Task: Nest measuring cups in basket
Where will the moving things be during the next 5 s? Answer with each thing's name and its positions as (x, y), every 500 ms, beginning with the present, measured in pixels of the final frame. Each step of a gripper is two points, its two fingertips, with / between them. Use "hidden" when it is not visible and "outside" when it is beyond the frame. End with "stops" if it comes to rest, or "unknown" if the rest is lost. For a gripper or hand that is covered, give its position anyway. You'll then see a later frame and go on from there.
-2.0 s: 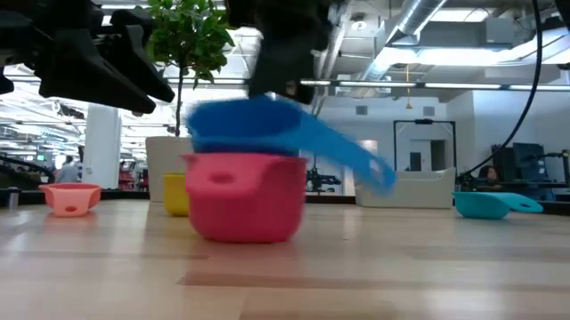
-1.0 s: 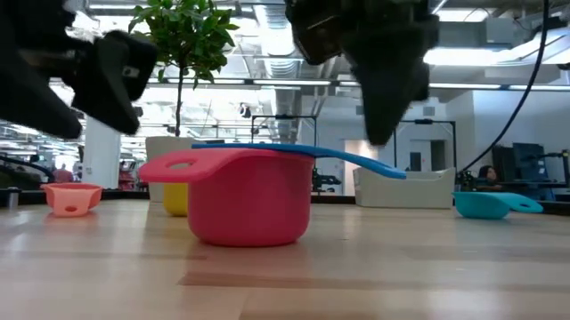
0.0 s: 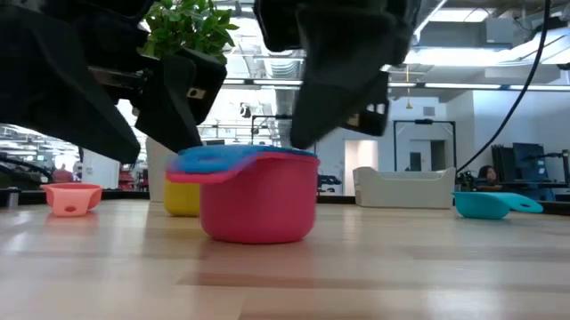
pink measuring cup: (255, 196) (257, 196) (257, 196) (257, 196) (257, 196) (257, 196) (257, 196) (257, 196) (452, 203) (479, 204) (479, 204)
blue measuring cup: (248, 176) (249, 177) (249, 177) (249, 177) (249, 177) (249, 177) (249, 177) (249, 177) (460, 165) (472, 169) (472, 169)
yellow measuring cup: (190, 194) (190, 194) (190, 194) (190, 194) (190, 194) (187, 193) (187, 177) (240, 109) (265, 78) (299, 43) (280, 37)
green measuring cup: hidden hidden hidden hidden hidden hidden (186, 169) (240, 94) (261, 58) hidden hidden
robot's left gripper: (194, 154)/(136, 157) (194, 146)/(142, 149) (186, 88)/(166, 83) (181, 120)/(179, 119) (198, 162)/(201, 158) (190, 188)/(192, 184) (203, 183)/(202, 184) (277, 111)/(275, 112) (315, 80)/(312, 81) (348, 26)/(346, 28) (333, 19)/(330, 20)
robot's right gripper: (295, 141)/(295, 143) (290, 121)/(291, 124) (337, 98)/(337, 100) (362, 135)/(363, 137) (366, 130)/(369, 138) (364, 129)/(368, 140) (370, 133)/(374, 144) (396, 137)/(397, 150) (410, 141)/(409, 153) (499, 137)/(495, 146) outside

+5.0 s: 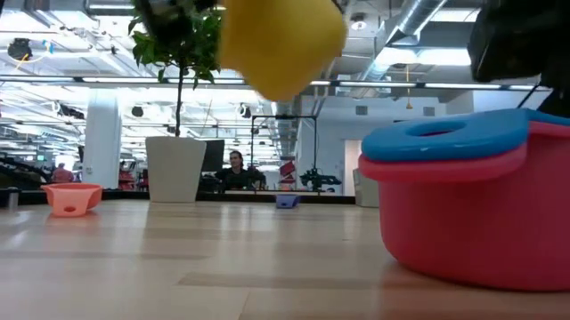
pink measuring cup: (479, 204) (456, 202) (447, 201) (447, 201) (376, 194) (379, 194) (357, 194) (266, 196) (253, 196) stops
blue measuring cup: (472, 169) (461, 167) (456, 166) (456, 166) (390, 158) (393, 158) (370, 161) (275, 172) (263, 172) stops
yellow measuring cup: (280, 37) (226, 36) (290, 15) (330, 18) (256, 76) (280, 52) (277, 32) (256, 51) (276, 53) (274, 70) (264, 83)
green measuring cup: hidden hidden hidden hidden hidden hidden hidden hidden hidden (273, 55) (265, 66)
robot's left gripper: (333, 19)/(330, 20) (226, 51)/(223, 52) outside outside (325, 81)/(323, 83) (330, 59)/(328, 59) (344, 19)/(341, 19) (306, 68)/(303, 68) (305, 92)/(305, 90) (272, 117)/(272, 116) (260, 113)/(259, 104)
robot's right gripper: outside (413, 184)/(411, 186) (413, 149)/(412, 152) outside (376, 171)/(375, 173) (408, 148)/(407, 150) (527, 209)/(523, 211) (317, 200)/(317, 202) (334, 142)/(334, 144) (377, 111)/(378, 113) (393, 127)/(394, 130)

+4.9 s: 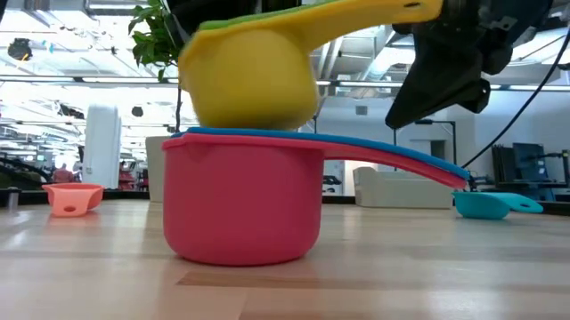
pink measuring cup: (253, 196) (239, 196) stops
blue measuring cup: (263, 172) (248, 169) stops
yellow measuring cup: (265, 68) (258, 145) stops
green measuring cup: (265, 50) (265, 132) stops
robot's left gripper: (266, 115)/(266, 109) (252, 115)/(250, 98) (217, 117)/(211, 111) (208, 129)/(208, 127) (245, 77)/(246, 74) (204, 28)/(201, 18) (180, 62)/(178, 54) (183, 52)/(181, 41) (175, 50)/(173, 39) (175, 50)/(173, 39) (220, 62)/(221, 54)
robot's right gripper: (390, 125)/(391, 128) (393, 128)/(394, 130) (443, 128)/(442, 130) (443, 133)/(441, 136) outside outside outside outside outside (320, 57)/(320, 59) (288, 17)/(288, 19)

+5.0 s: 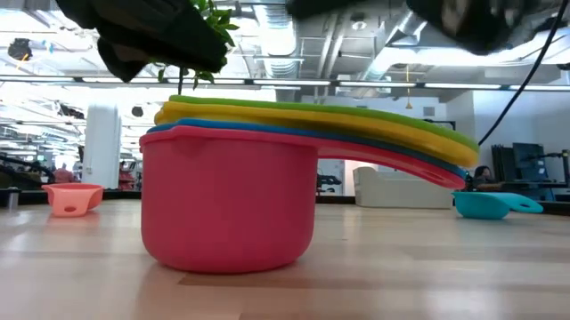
pink measuring cup: (239, 196) (239, 196) (239, 196) (239, 196) (239, 196) (239, 196) (235, 196) (266, 196) (277, 196) (288, 196) (294, 196)
blue measuring cup: (248, 169) (248, 169) (248, 169) (248, 169) (248, 169) (248, 169) (244, 168) (272, 172) (281, 173) (292, 174) (299, 176)
yellow measuring cup: (258, 145) (258, 145) (258, 145) (258, 145) (258, 145) (258, 145) (254, 145) (280, 154) (288, 156) (298, 158) (305, 160)
green measuring cup: (265, 132) (265, 132) (265, 132) (265, 132) (265, 132) (265, 132) (260, 132) (284, 141) (291, 143) (301, 146) (308, 150)
robot's left gripper: (220, 62)/(221, 54) (185, 34)/(184, 31) (81, 7)/(81, 7) outside outside (93, 161)/(92, 161) (129, 190)/(129, 190) (175, 196)/(175, 196) (182, 198)/(182, 198) (191, 179)/(191, 179) (215, 178)/(215, 178)
robot's right gripper: (288, 17)/(288, 19) outside outside outside outside (358, 166)/(358, 166) (365, 177)/(365, 178) (380, 180)/(380, 180) (404, 172)/(405, 172) (428, 163)/(428, 163) (427, 152)/(428, 152)

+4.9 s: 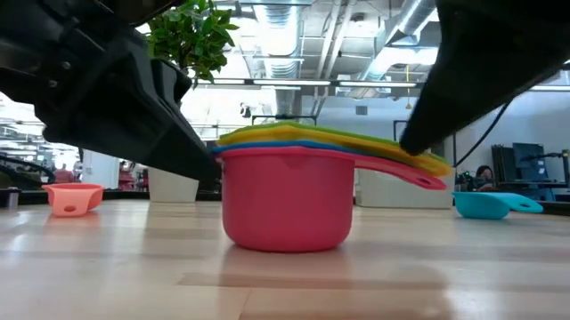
teal measuring cup: (490, 204) (490, 204) (490, 204) (490, 204) (490, 204) (488, 202) (486, 200) (484, 197) (378, 97) (297, 52) (313, 100)
robot's left gripper: (217, 175)/(217, 175) (216, 179)/(216, 179) (191, 142)/(191, 142) (159, 106)/(159, 106) (93, 167)/(93, 167) (122, 152)/(123, 153) (147, 131)/(149, 134) (146, 129)/(147, 132) (161, 125)/(162, 128) (159, 132)/(160, 135) (157, 135)/(158, 138)
robot's right gripper: (415, 154)/(415, 154) (433, 148)/(433, 148) (432, 136)/(433, 136) (395, 56)/(395, 56) (435, 139)/(438, 139) (480, 187)/(500, 187) (488, 203)/(503, 202) (464, 196)/(466, 197) (339, 68)/(339, 68) (269, 68)/(269, 69) (276, 116)/(276, 118)

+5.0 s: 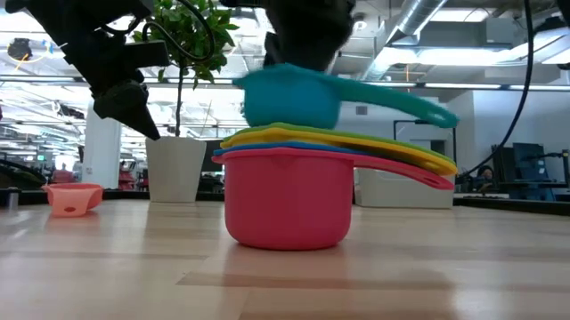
teal measuring cup: (313, 100) (312, 143) stops
coral measuring cup: (72, 198) (72, 198) (72, 198) (73, 194) (87, 196) (98, 199) (98, 199) (106, 197) (176, 113) (250, 92) (299, 76)
robot's left gripper: (157, 135)/(158, 138) (155, 136)/(156, 139) (125, 151)/(127, 154) (92, 186)/(95, 188) (92, 197)/(94, 199) (115, 184)/(116, 185) (102, 189)/(102, 189) (103, 190)/(103, 190) (172, 124)/(172, 123) (241, 100)/(241, 100) (283, 90)/(283, 90)
robot's right gripper: (276, 116)/(276, 118) (278, 126)/(275, 132) (286, 104)/(286, 108) (286, 100)/(288, 104) (293, 94)/(295, 100) (325, 108)/(326, 107) (336, 110)/(336, 109) (370, 99)/(368, 96) (422, 13)/(424, 13) (487, 78)/(489, 78) (490, 90)/(491, 90)

